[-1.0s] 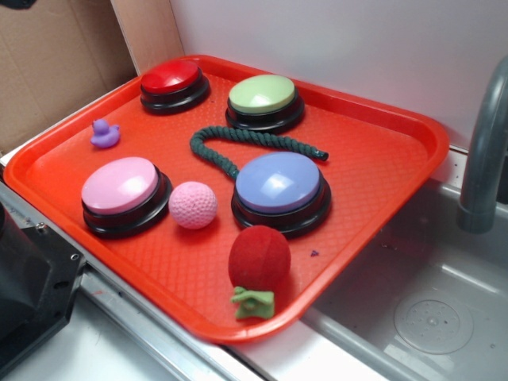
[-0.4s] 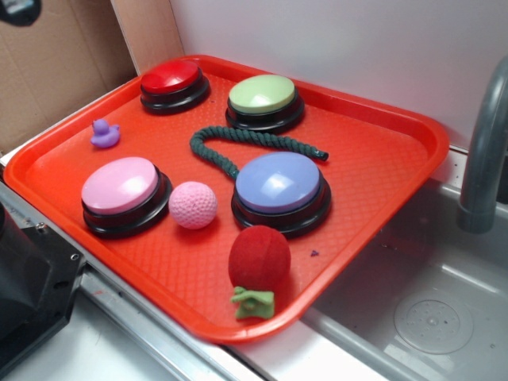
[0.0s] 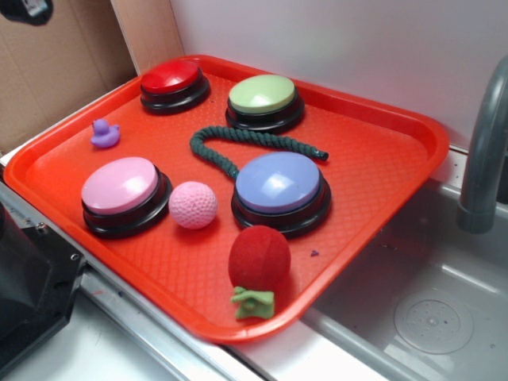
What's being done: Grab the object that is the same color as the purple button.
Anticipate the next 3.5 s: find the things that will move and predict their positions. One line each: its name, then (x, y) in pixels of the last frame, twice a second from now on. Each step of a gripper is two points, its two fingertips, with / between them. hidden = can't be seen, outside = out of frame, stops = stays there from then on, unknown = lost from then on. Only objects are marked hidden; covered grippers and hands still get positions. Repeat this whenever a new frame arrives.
small purple rubber duck: (105, 134) (105, 134) (105, 134) (105, 134) (105, 134) (101, 128) (89, 102) (90, 44)
robot's right gripper: outside/(43, 26) (46, 50)/(86, 66) (66, 73)/(102, 92) (77, 105)/(109, 124) (88, 137)/(117, 154) (97, 141)/(118, 151) (79, 108)/(105, 119) (91, 38)/(120, 52)

